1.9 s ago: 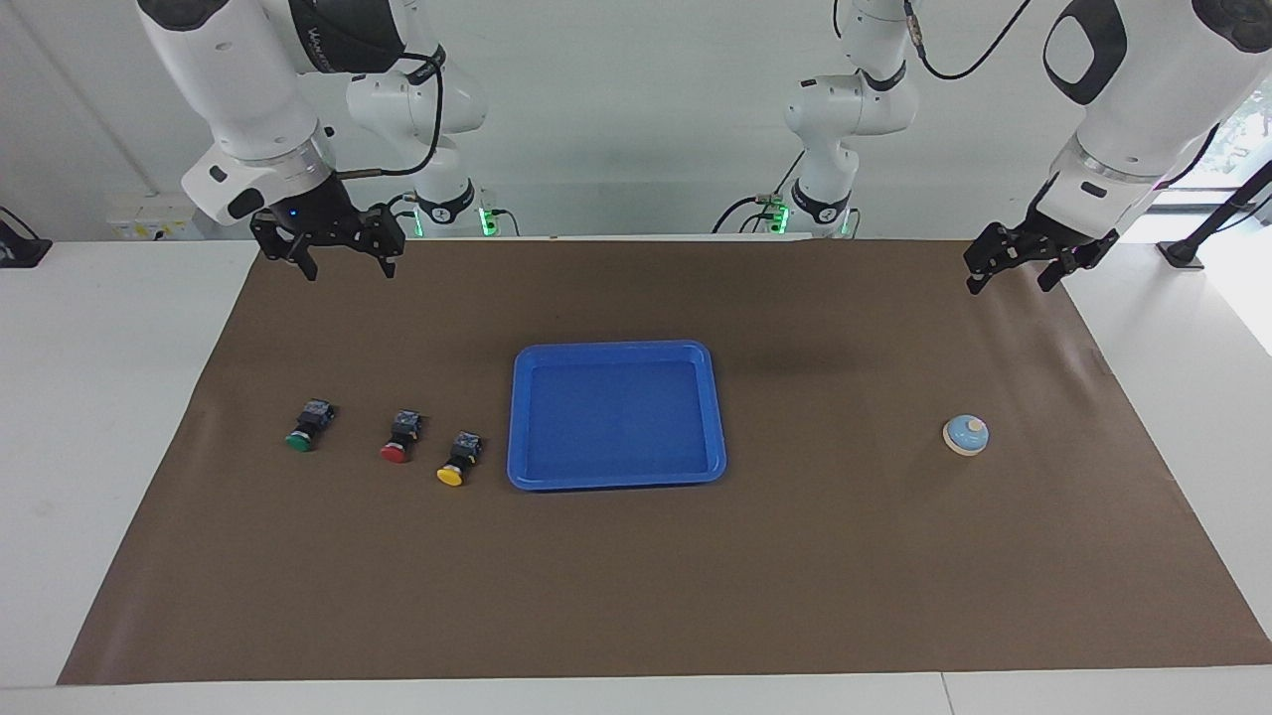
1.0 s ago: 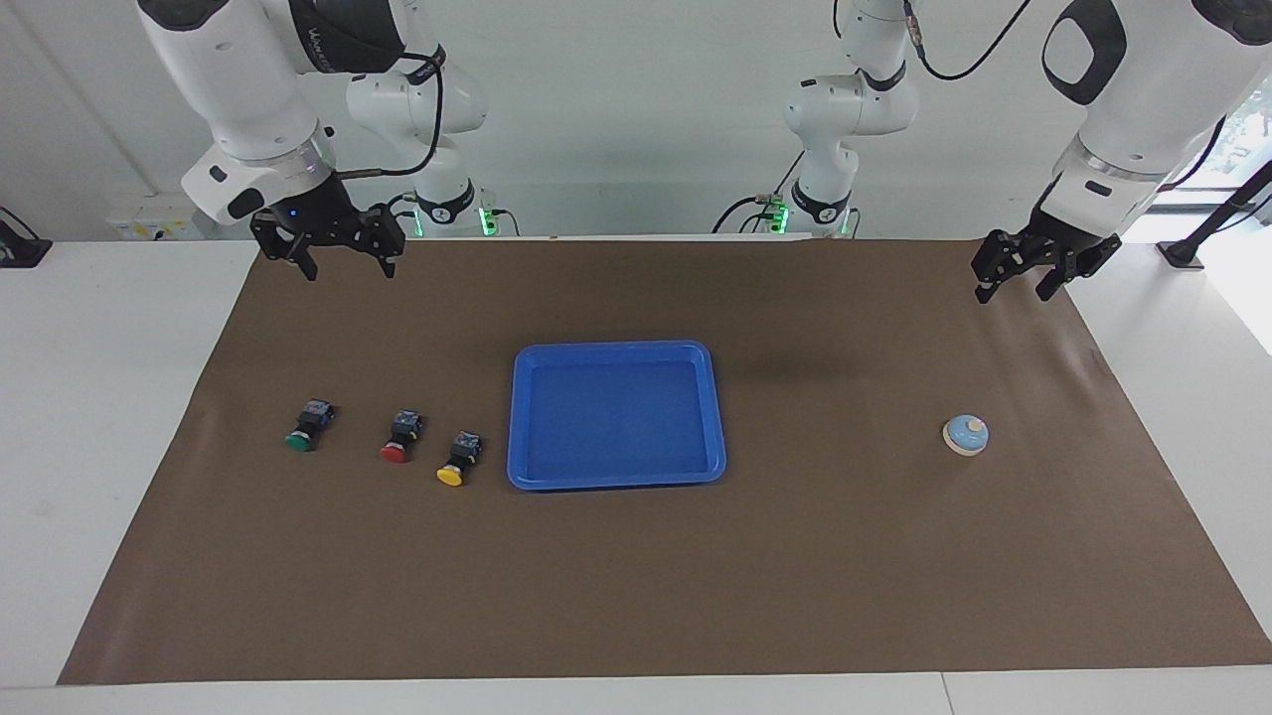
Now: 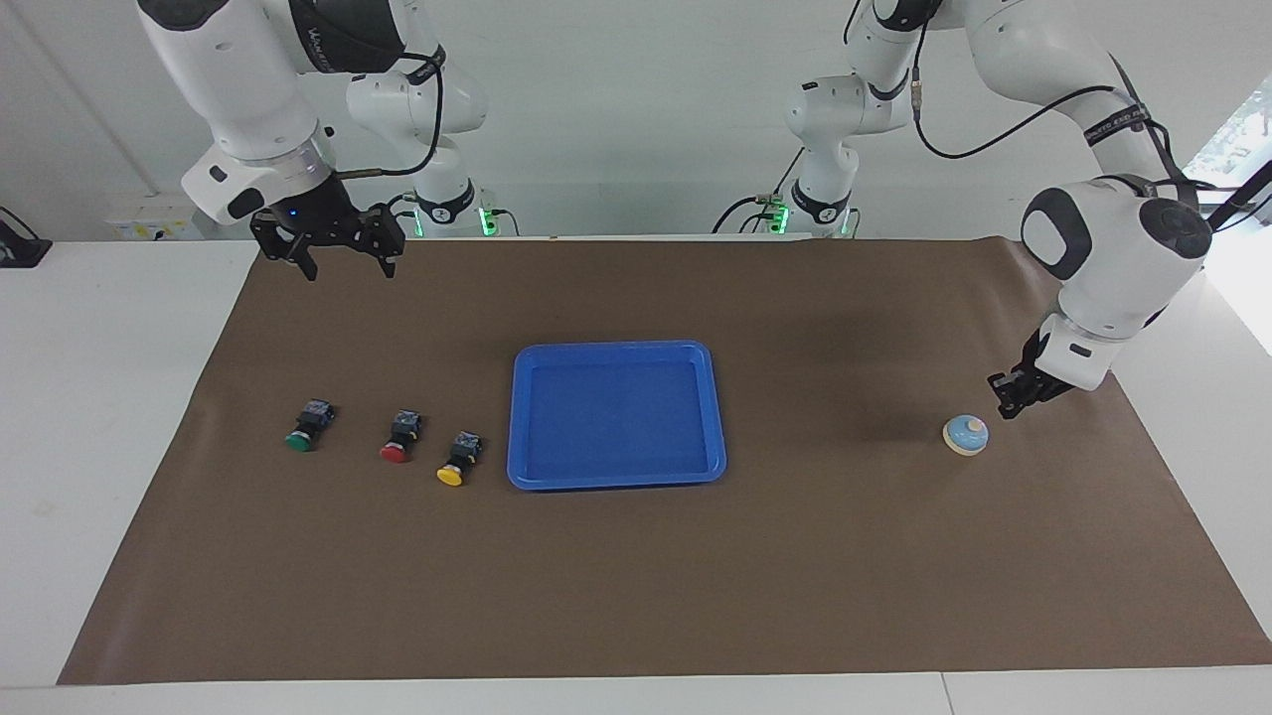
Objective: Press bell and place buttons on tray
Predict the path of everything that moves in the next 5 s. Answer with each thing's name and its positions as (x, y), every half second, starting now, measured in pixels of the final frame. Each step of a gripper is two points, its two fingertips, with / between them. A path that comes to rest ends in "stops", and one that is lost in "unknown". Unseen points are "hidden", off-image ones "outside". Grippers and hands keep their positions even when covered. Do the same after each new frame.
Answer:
left gripper: (312, 278)/(390, 276) (312, 278)/(390, 276) (312, 278)/(390, 276) (312, 278)/(390, 276) (312, 278)/(390, 276) (314, 276)/(391, 274) (317, 276)/(394, 274) (332, 304)/(409, 300) (412, 390)/(476, 392) (425, 437)/(487, 439) (440, 459)/(486, 459)
right gripper: (1002, 413)/(1010, 415) (979, 428)/(987, 430) (974, 426)/(986, 427) (978, 387)/(1009, 386) (982, 338)/(1027, 336) (968, 319)/(1035, 317) (964, 303)/(1033, 301) (962, 282)/(1029, 280) stops

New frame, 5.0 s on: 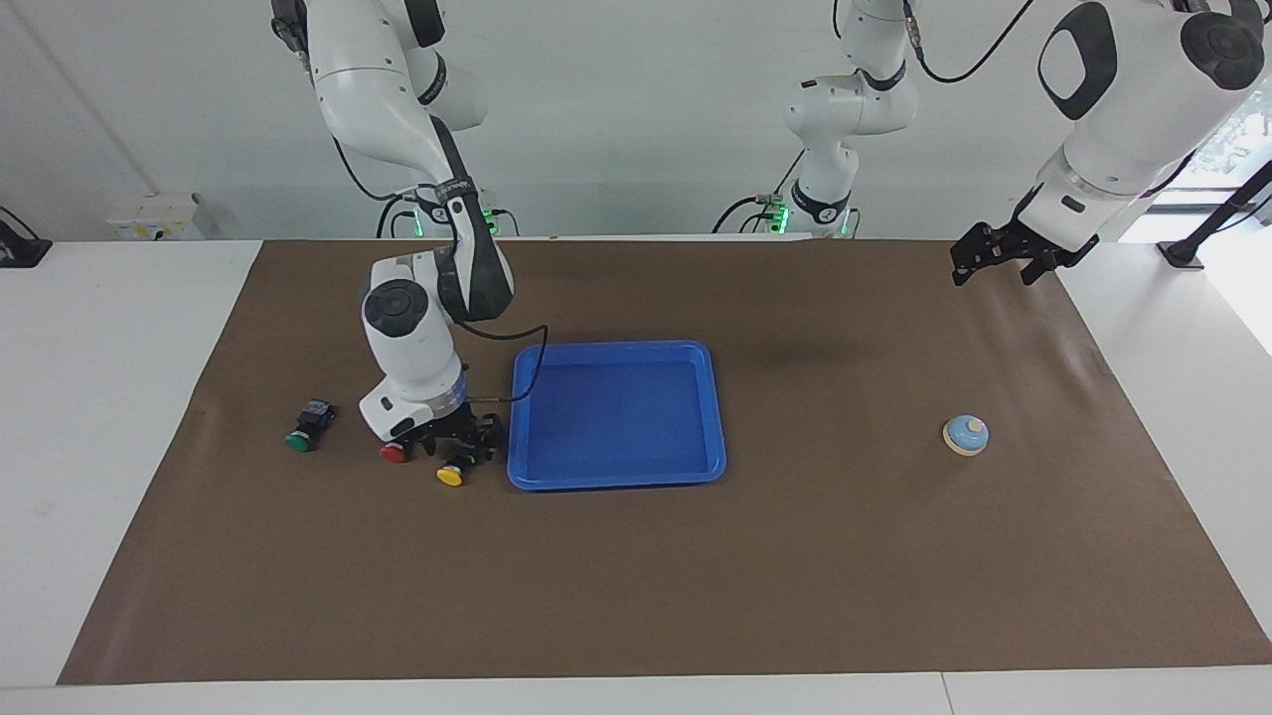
yellow push button: (459, 461) (459, 458) (482, 432) (536, 425) (563, 425) stops
red push button: (401, 437) (401, 437) (401, 437) (401, 437) (401, 437) (401, 437) (401, 437) (401, 437) (401, 437) (400, 437) (480, 409)
left gripper: (439, 459)/(487, 459) (451, 456)/(477, 456) (474, 430)/(499, 430) (528, 423)/(553, 423) (555, 423)/(579, 423) (530, 412)/(586, 419) (403, 415)/(468, 423) (360, 437)/(422, 443) (377, 441)/(427, 446) (391, 439)/(418, 441) (472, 410)/(496, 412)

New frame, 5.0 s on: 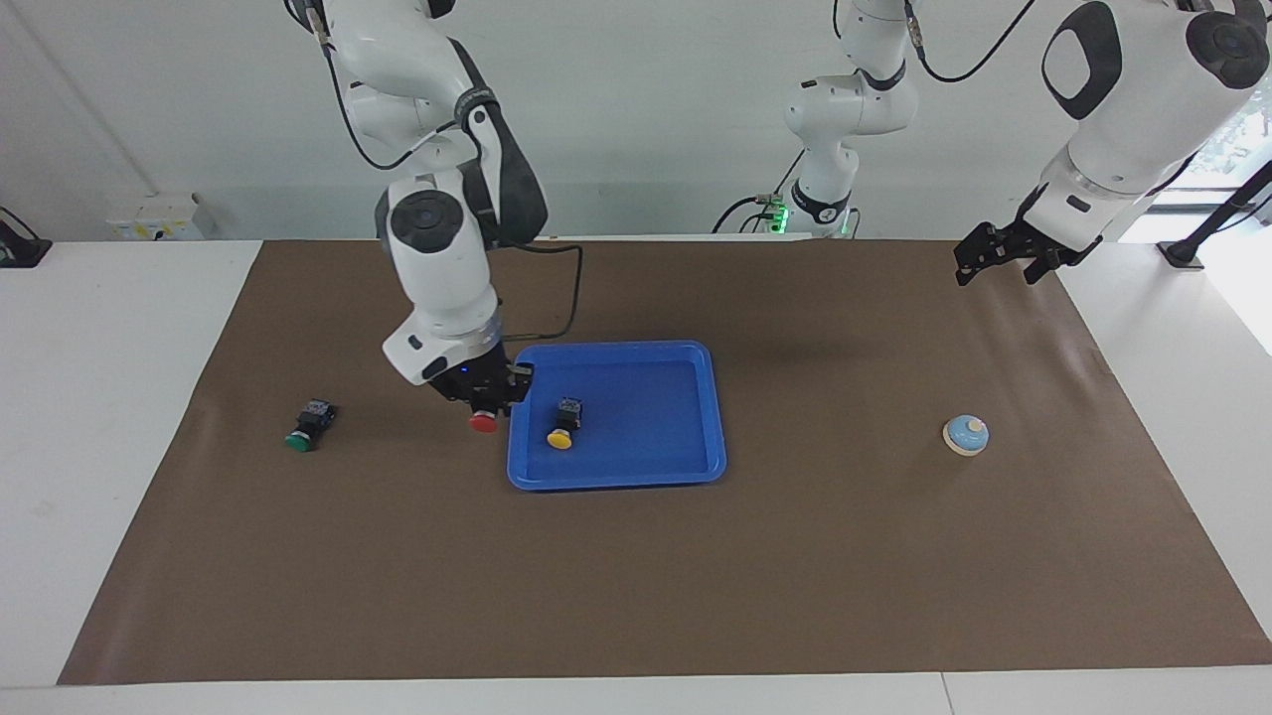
red push button: (487, 407) (602, 411) (616, 421) stops
green push button: (310, 425) (310, 425) (310, 425) (310, 425) (310, 425) (310, 425) (310, 425) (311, 425) (324, 423) (396, 409) (590, 401)
left gripper: (479, 407)/(503, 409) (592, 413)/(616, 413) (602, 422)/(630, 425) (570, 413)/(623, 421) (396, 411)/(458, 415) (256, 411)/(323, 413) (274, 415)/(333, 417) (292, 421)/(337, 423) (314, 421)/(338, 423) (386, 407)/(410, 409) (580, 399)/(604, 399)

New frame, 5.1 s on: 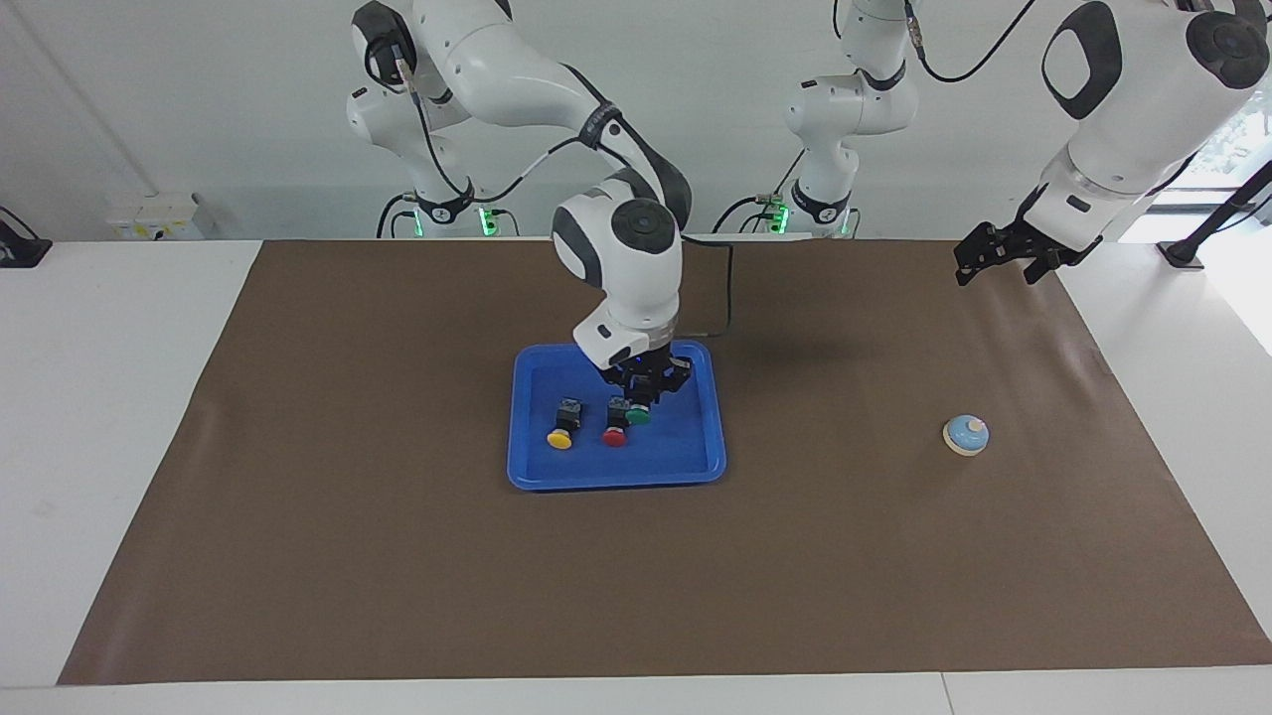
green push button: (642, 399) (655, 422) stops
left gripper: (632, 397)/(656, 397) (645, 418)/(669, 418) (626, 417)/(677, 425) (563, 408)/(627, 421) (358, 357)/(432, 353) (297, 278)/(377, 272) (296, 267)/(376, 261) (298, 269)/(376, 263) (295, 276)/(374, 270) stops
right gripper: (962, 284)/(1031, 282) (962, 284)/(1031, 282) (962, 284)/(1031, 282) (962, 284)/(1031, 282) (962, 284)/(1031, 282) (970, 297)/(1027, 295) (989, 344)/(1010, 345) (991, 394)/(999, 396) (975, 421)/(983, 423) (962, 419)/(986, 417) (952, 339)/(1010, 337)

